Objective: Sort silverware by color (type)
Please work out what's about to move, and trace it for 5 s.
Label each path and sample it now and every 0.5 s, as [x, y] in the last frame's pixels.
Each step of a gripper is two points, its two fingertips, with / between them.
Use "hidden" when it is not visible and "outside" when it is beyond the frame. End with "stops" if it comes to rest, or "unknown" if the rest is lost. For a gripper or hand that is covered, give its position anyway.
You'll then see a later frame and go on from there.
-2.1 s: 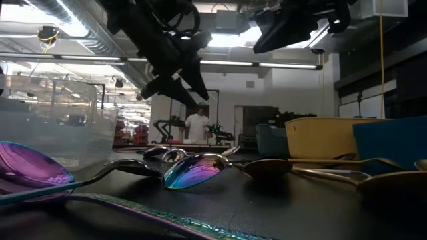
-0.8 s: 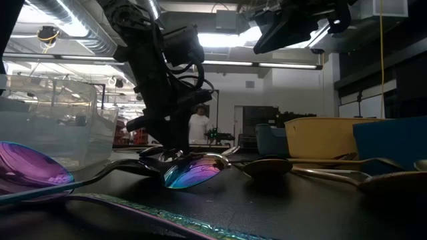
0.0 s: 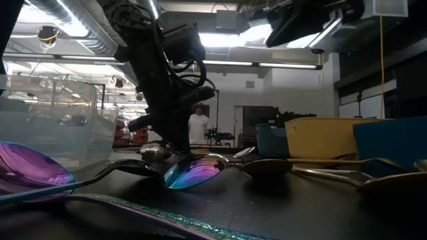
silver spoon with orange handle tip: [172, 151] [209, 128] [231, 99] [243, 69] [255, 38] [261, 25] [261, 25] [262, 24] [260, 27] [286, 43] [313, 68]
robot's left gripper: [187, 151]/[187, 151] [218, 132]/[218, 132] [251, 85]/[251, 85] [258, 50]/[258, 50] [263, 20]/[263, 20] [266, 5]/[267, 5] [267, 4]/[267, 4] [267, 6]/[267, 6] [263, 12]/[266, 8] [261, 19]/[268, 10] [262, 25]/[269, 15]
robot's right gripper: [271, 40]/[267, 41] [308, 18]/[304, 19] [295, 33]/[295, 35] [268, 23]/[269, 25] [270, 14]/[269, 18] outside outside outside outside outside [317, 56]/[317, 56]

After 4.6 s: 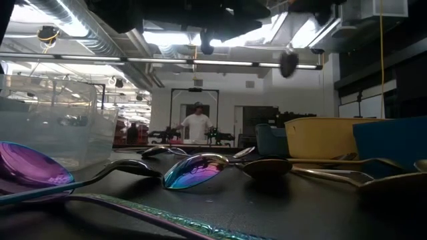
silver spoon with orange handle tip: [293, 47] [318, 74] [334, 100] [334, 121] [333, 129] [332, 130] hidden hidden hidden hidden hidden
robot's left gripper: [261, 22]/[268, 12] [262, 25]/[269, 15] [261, 26]/[269, 16] [261, 32]/[269, 22] [261, 32]/[269, 23] [261, 32]/[269, 23] [261, 32]/[269, 23] [261, 32]/[269, 23] outside [232, 33]/[234, 26] [190, 106]/[188, 104]
robot's right gripper: [288, 9]/[288, 9] [319, 61]/[319, 61] [322, 88]/[322, 88] [324, 115]/[324, 115] [321, 122]/[321, 122] [321, 122]/[320, 121] [318, 122]/[317, 120] [319, 122]/[318, 120] [313, 100]/[312, 99] [295, 82]/[295, 82] [286, 80]/[287, 80]

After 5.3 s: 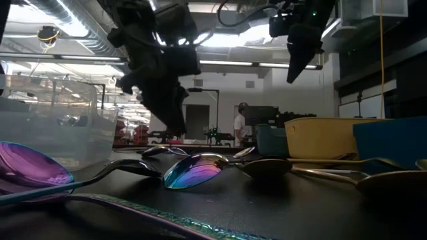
iridescent spoon with teal handle: [188, 157] [188, 157] [188, 157] [188, 156] [188, 149] [191, 123] [155, 64] [80, 69] [60, 55] [50, 62] [57, 69]
robot's left gripper: [183, 133]/[180, 133] [182, 137]/[180, 138] [183, 138]/[179, 139] [179, 159]/[174, 161] [177, 159]/[177, 159] [184, 126]/[184, 126] [136, 73]/[135, 72] [66, 71]/[64, 70] [47, 55]/[46, 55] [36, 62]/[35, 61] [49, 69]/[47, 69]

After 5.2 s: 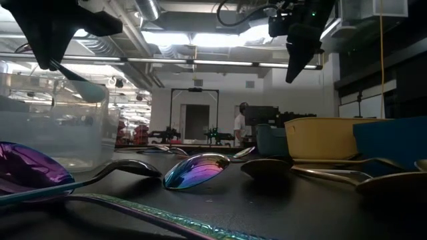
iridescent spoon with teal handle: [62, 71] [79, 66] [91, 70] [80, 109] [75, 123] [73, 123] [73, 123] [73, 123] [74, 124] [69, 126] [70, 128]
clear plastic bin with rounded corners: [51, 123] [51, 123] [50, 123] [47, 123] [47, 123] [47, 123] [47, 123] [45, 123] [42, 122] [34, 122] [34, 123]
robot's left gripper: [50, 70]/[48, 70] [80, 51]/[79, 50] [79, 84]/[77, 84] [68, 109]/[63, 109] [67, 110]/[64, 110] [127, 77]/[125, 76] [198, 47]/[197, 46] [165, 108]/[164, 107] [134, 125]/[133, 124] [108, 112]/[106, 111] [91, 91]/[89, 90]

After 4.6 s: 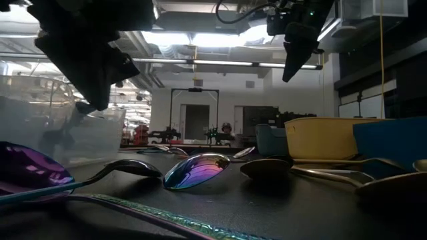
silver spoon: [230, 156] [230, 156] [230, 156] [230, 156] [230, 156] [230, 156] [230, 156] [230, 156] [230, 156] [229, 156] [234, 135]
robot's left gripper: [101, 110]/[99, 109] [91, 85]/[89, 84] [92, 69]/[91, 67] [126, 40]/[125, 39] [127, 41]/[126, 39] [129, 38]/[128, 37] [130, 37]/[129, 36] [132, 34]/[132, 33] [132, 34]/[132, 32] [133, 34]/[132, 32] [139, 36]/[139, 35]
robot's right gripper: [281, 78]/[282, 79] [282, 78]/[282, 79] [280, 78]/[281, 78] [243, 66]/[244, 69] [218, 110]/[219, 111] [217, 141]/[217, 140] [218, 147]/[218, 146] [220, 156]/[220, 155] [221, 156]/[220, 155] [221, 156]/[221, 156] [229, 132]/[229, 132]

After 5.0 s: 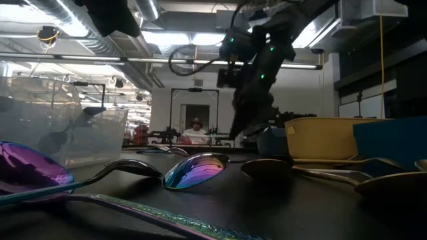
silver spoon: [234, 135] [266, 104] [298, 73] [326, 58] [339, 102] hidden hidden hidden hidden hidden hidden
robot's left gripper: [139, 36]/[139, 35] [160, 53]/[160, 52] [166, 72]/[166, 72] [167, 75]/[167, 75] [167, 75]/[167, 75] [167, 75]/[167, 75] [167, 75]/[167, 74] [167, 75]/[167, 75] [167, 75]/[167, 75] [170, 72]/[171, 70] [191, 34]/[195, 20]
robot's right gripper: [229, 132]/[229, 132] [255, 80]/[255, 80] [305, 49]/[305, 49] [324, 54]/[324, 54] [341, 110]/[341, 110] [330, 122]/[330, 122] [334, 143]/[334, 143] [336, 148]/[336, 148] stops

